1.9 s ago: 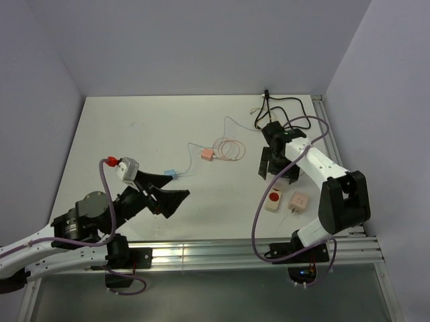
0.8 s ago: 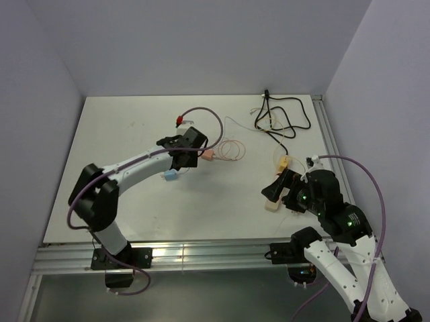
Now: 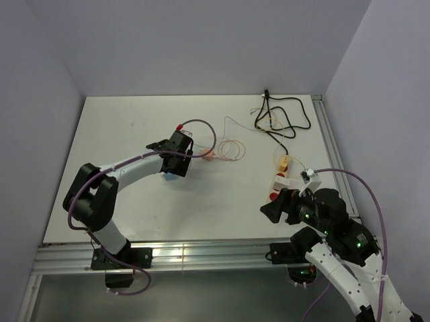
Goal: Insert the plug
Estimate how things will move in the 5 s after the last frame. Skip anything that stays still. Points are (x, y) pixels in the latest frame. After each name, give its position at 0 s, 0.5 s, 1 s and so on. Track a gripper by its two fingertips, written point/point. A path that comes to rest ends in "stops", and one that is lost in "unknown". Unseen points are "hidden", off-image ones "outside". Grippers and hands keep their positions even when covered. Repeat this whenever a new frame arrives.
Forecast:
blue charger plug: (171, 175) (171, 175) hidden (199, 167) (205, 178) (205, 185) (204, 192) (209, 197) (221, 196) (222, 192) (223, 190)
robot's left gripper: (163, 165)/(179, 171) (164, 173)/(176, 178) (165, 171)/(177, 174) (194, 171)/(202, 171) (204, 179)/(208, 174) (203, 188)/(205, 180) (204, 195)/(205, 189) (196, 200)/(198, 195) (198, 194)/(200, 199) (217, 193)/(220, 200) (217, 192)/(218, 195)
robot's right gripper: (261, 207)/(279, 206) (262, 209)/(280, 208) (260, 208)/(279, 208) (240, 203)/(254, 203) (211, 204)/(224, 196) (204, 197)/(217, 185) (200, 195)/(203, 190) (208, 202)/(210, 197) (221, 200)/(223, 198) (218, 193)/(219, 192) (219, 192)/(220, 192)

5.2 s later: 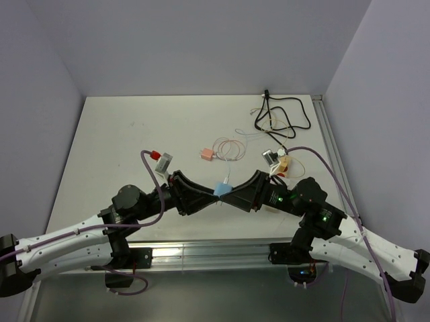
blue charger plug: (223, 190) (218, 210) (216, 219) (216, 222) (216, 224) (216, 226) (214, 215) (237, 195) (265, 190) (274, 195) (274, 195)
robot's left gripper: (217, 193)/(218, 197) (211, 212)/(211, 217) (211, 219)/(210, 224) (212, 219)/(211, 224) (211, 221)/(210, 227) (210, 223)/(209, 228) (211, 217)/(210, 226) (181, 191)/(191, 195) (185, 192)/(195, 197) (185, 192)/(195, 199) (182, 192)/(192, 200)
robot's right gripper: (220, 195)/(222, 192) (220, 215)/(222, 203) (220, 223)/(220, 213) (218, 221)/(218, 214) (215, 222)/(215, 217) (215, 223)/(214, 218) (214, 222)/(214, 217) (229, 180)/(235, 179) (267, 185)/(275, 187) (274, 188)/(281, 191) (273, 187)/(279, 189)

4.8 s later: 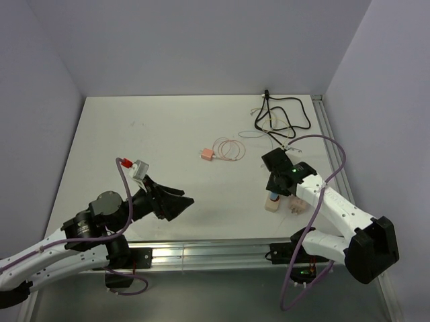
robot's left gripper: (183, 192)/(193, 199) (182, 192)/(192, 200) (181, 193)/(191, 200) (180, 193)/(189, 200) (181, 194)/(191, 202) (182, 194)/(190, 202) (184, 195)/(192, 202) (187, 183)/(203, 187) (185, 155)/(206, 155) (202, 137)/(219, 140) (201, 145)/(214, 148)
robot's right gripper: (273, 188)/(280, 190) (273, 187)/(280, 190) (272, 188)/(279, 190) (270, 190)/(277, 193) (272, 191)/(278, 194) (271, 191)/(277, 195) (261, 197)/(279, 204) (261, 197)/(279, 205) (265, 186)/(281, 192) (267, 195)/(282, 200) (268, 196)/(283, 201)

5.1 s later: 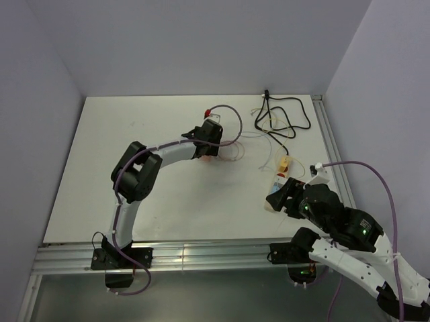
salmon charger plug: (206, 156) (202, 165) (207, 172) (209, 176) (209, 176) hidden hidden (214, 185) (214, 195) (212, 204) (214, 212)
robot's left gripper: (200, 147)/(213, 150) (199, 154)/(208, 155) (193, 181)/(196, 181) (200, 159)/(214, 165) (204, 166)/(214, 176) (206, 171)/(210, 175) (202, 171)/(209, 176) (212, 184)/(218, 192) (215, 195)/(221, 204) (211, 200)/(216, 210) (213, 208)/(217, 218)
robot's right gripper: (267, 197)/(282, 201) (264, 200)/(279, 204) (262, 202)/(277, 206) (259, 202)/(273, 206) (263, 202)/(277, 206) (264, 204)/(278, 208) (253, 202)/(266, 205) (222, 200)/(235, 199) (213, 197)/(226, 196) (210, 201)/(216, 201) (211, 212)/(217, 211)

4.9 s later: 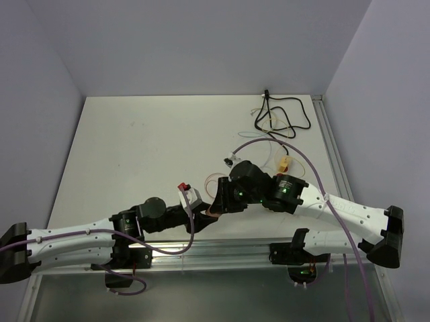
salmon charger plug: (214, 211) (214, 214) (204, 178) (241, 105) (322, 42) (372, 40) hidden hidden (314, 175) (301, 194) (301, 198)
robot's left gripper: (213, 207)/(217, 217) (214, 209)/(218, 219) (196, 192)/(210, 206) (185, 192)/(200, 203) (188, 194)/(203, 205) (190, 194)/(204, 205) (185, 194)/(198, 205) (185, 195)/(198, 207) (190, 201)/(202, 213) (194, 205)/(203, 217) (197, 208)/(205, 220)
robot's right gripper: (211, 210)/(217, 210) (212, 212)/(218, 212) (203, 182)/(210, 181) (240, 105)/(247, 106) (306, 37)/(315, 40) (369, 39)/(378, 45) (346, 78)/(355, 82) (352, 108)/(359, 113) (324, 164)/(330, 169) (301, 190)/(306, 195) (301, 196)/(308, 201)

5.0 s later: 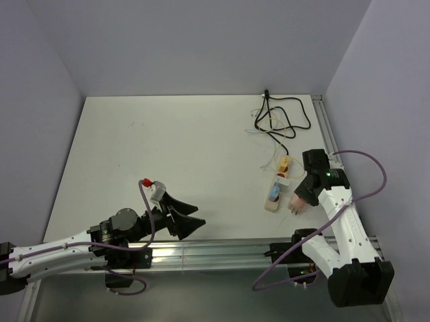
salmon charger plug: (300, 199) (306, 174) (303, 173) (305, 191) (306, 197) (304, 197) (304, 196) (303, 195) (297, 193) stops
robot's right gripper: (302, 197)/(308, 201) (306, 168)/(313, 170) (303, 168)/(310, 169) (303, 187)/(309, 191) (309, 193)/(316, 197) (304, 192)/(310, 196) (305, 192)/(311, 196) (304, 191)/(310, 195) (297, 187)/(303, 192) stops

